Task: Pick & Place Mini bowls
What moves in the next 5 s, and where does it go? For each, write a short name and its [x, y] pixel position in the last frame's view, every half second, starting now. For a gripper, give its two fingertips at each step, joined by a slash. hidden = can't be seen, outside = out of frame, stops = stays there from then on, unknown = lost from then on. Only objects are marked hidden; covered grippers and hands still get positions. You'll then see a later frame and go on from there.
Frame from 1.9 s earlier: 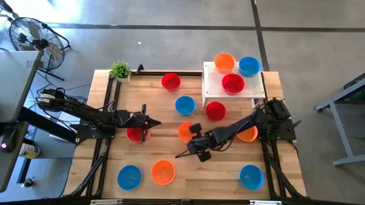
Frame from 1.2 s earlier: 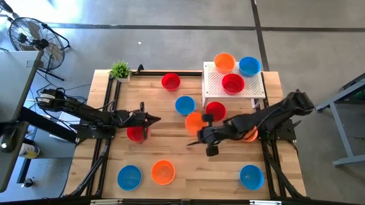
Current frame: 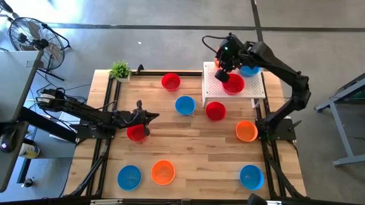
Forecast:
robot's right gripper: [221, 65]/[221, 65] [220, 65]/[220, 65] [220, 66]/[220, 66] [219, 67]/[219, 67] [219, 67]/[219, 66] [219, 67]/[219, 67] [217, 69]/[219, 65] [216, 67]/[217, 64] [210, 82]/[210, 82] [210, 106]/[210, 105] [205, 113]/[205, 111]

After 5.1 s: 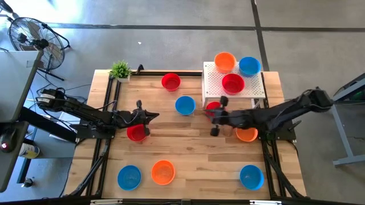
blue mini bowl: [185, 105] [185, 105] [185, 105] [188, 115] [191, 124] [193, 129] [194, 130] [186, 134] [184, 134] [184, 133] [193, 133]
robot's right gripper: [201, 113]/[202, 110] [187, 114]/[188, 108] [185, 113]/[185, 109] [183, 116]/[183, 113] [190, 129]/[190, 129] [205, 135]/[205, 135] [206, 127]/[208, 123] [203, 129]/[204, 127] [193, 146]/[192, 139] [191, 144]/[190, 140] [195, 145]/[195, 144]

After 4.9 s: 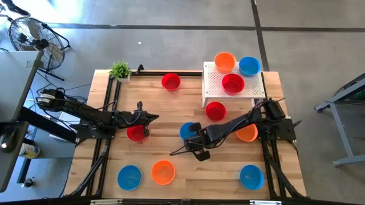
blue mini bowl: [190, 132] [205, 136] [208, 131] [208, 131] [209, 120] [210, 110] [215, 97] [237, 77] [250, 65] stops
robot's right gripper: [193, 144]/[193, 143] [207, 147]/[207, 146] [208, 142]/[208, 139] [206, 145]/[206, 139] [205, 141]/[205, 140] [202, 146]/[202, 145] [216, 101]/[216, 101] [241, 72]/[241, 72] [244, 64]/[244, 64] [245, 63]/[245, 63] [243, 68]/[243, 68]

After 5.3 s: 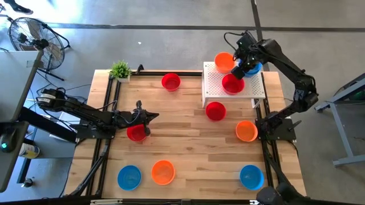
robot's left gripper: [159, 114]/[159, 114] [159, 114]/[159, 114] [159, 114]/[159, 114] [159, 114]/[159, 114] [159, 115]/[159, 115] [160, 115]/[160, 115] [160, 115]/[160, 115] [160, 115]/[160, 115] [160, 115]/[160, 115] [160, 117]/[160, 117] [161, 124]/[161, 124]
robot's right gripper: [242, 69]/[242, 68] [243, 69]/[245, 67] [239, 68]/[239, 68] [227, 74]/[227, 74] [227, 82]/[227, 82] [223, 89]/[223, 89] [213, 101]/[213, 101] [213, 108]/[213, 108] [214, 118]/[214, 118] [202, 130]/[202, 130] [191, 133]/[191, 133]

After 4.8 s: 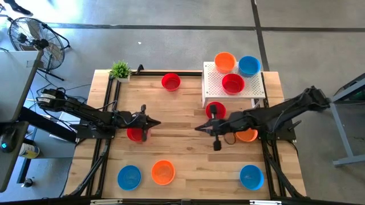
red mini bowl: [137, 132] [137, 132] [137, 132] [137, 132] [138, 132] [140, 131] [142, 129] [152, 129] [169, 130] [179, 131] [181, 132]
robot's left gripper: [161, 123]/[161, 123] [160, 124]/[160, 124] [162, 128]/[162, 128] [157, 134]/[157, 134] [152, 131]/[152, 134] [145, 136]/[145, 142] [144, 137]/[144, 141] [156, 143]/[156, 143] [175, 144]/[175, 144] [179, 143]/[178, 143] [181, 142]/[181, 143]
robot's right gripper: [195, 129]/[195, 129] [187, 140]/[187, 140] [186, 153]/[186, 153] [197, 150]/[197, 150] [202, 150]/[202, 150] stops

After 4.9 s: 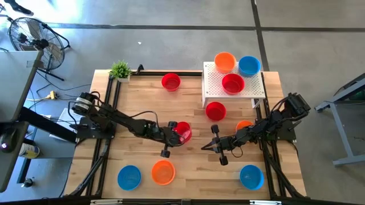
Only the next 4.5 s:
robot's left gripper: [182, 142]/[181, 143] [181, 144]/[181, 144] [180, 144]/[180, 145] [182, 144]/[181, 146] [170, 131]/[170, 131] [159, 112]/[159, 112] stops
robot's right gripper: [202, 150]/[202, 150] [202, 150]/[202, 150] [202, 150]/[202, 150] [201, 150]/[201, 150] [196, 142]/[196, 142] [188, 140]/[189, 136] [184, 146]/[184, 141] [183, 141]/[183, 141] [183, 141]/[183, 141] [188, 135]/[188, 135]

